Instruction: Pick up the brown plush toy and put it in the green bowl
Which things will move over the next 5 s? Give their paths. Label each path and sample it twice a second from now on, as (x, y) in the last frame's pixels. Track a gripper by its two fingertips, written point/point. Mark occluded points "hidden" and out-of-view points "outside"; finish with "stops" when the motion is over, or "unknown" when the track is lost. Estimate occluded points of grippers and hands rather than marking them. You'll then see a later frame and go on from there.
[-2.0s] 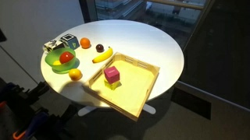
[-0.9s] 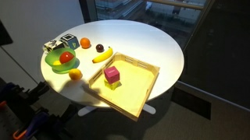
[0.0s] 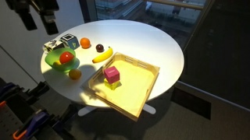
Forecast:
gripper: (53, 36)/(34, 31) (74, 26)/(56, 23) (89, 21)/(73, 18) (93, 21)/(79, 17) (96, 19)/(82, 16) (96, 19)/(82, 15) (96, 19)/(82, 15) (95, 19)/(81, 16) (97, 18)/(83, 15) (99, 21)/(87, 18) (102, 28)/(91, 24)

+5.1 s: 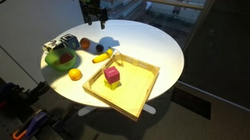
gripper: (103, 29)/(91, 25) (105, 36)/(94, 33) (106, 39)/(95, 36) (104, 40)/(94, 37) (104, 43)/(93, 39) (103, 44)/(93, 41) (103, 45)/(93, 42) (103, 45)/(93, 42) (103, 46)/(93, 43) (104, 47)/(93, 43) (104, 48)/(93, 45)

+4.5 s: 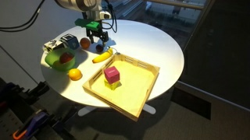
dark brown round plush toy: (100, 48) (99, 48) (99, 48) (99, 48) (100, 47) (99, 43) (97, 39) (94, 36) (88, 34) (82, 33) (77, 32)
gripper: (104, 47)/(93, 44) (104, 48)/(93, 45) (104, 49)/(93, 46) (102, 50)/(95, 48) (102, 49)/(96, 47) (102, 45)/(95, 43) (100, 41)/(93, 39) (97, 38)/(90, 36) (91, 36)/(83, 34) (85, 35)/(77, 33) (79, 35)/(71, 33)

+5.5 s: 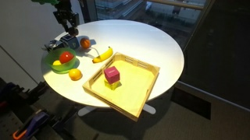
dark brown round plush toy: (73, 31) (72, 31) (72, 31) (72, 32) (71, 31) (68, 31) (62, 33) (56, 34) (53, 38) (52, 42) (52, 45)
gripper: (76, 34)/(68, 32) (75, 33)/(68, 32) (75, 34)/(68, 33) (75, 34)/(68, 33) (74, 34)/(67, 33) (70, 32)/(63, 31) (64, 32)/(57, 31) (59, 36)/(51, 35) (55, 40)/(47, 39) (53, 44)/(45, 42) (53, 47)/(45, 44)

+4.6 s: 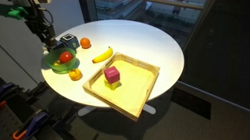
dark brown round plush toy: (52, 43) (52, 46) (52, 48) (53, 51) (54, 54) (54, 56) stops
gripper: (53, 45)/(45, 43) (53, 47)/(46, 45) (54, 50)/(46, 48) (53, 53)/(46, 51) (54, 55)/(47, 52) (56, 54)/(44, 50) (57, 51)/(44, 47) (58, 44)/(46, 40) (62, 35)/(50, 32) (62, 26)/(52, 23) (60, 16)/(50, 12)

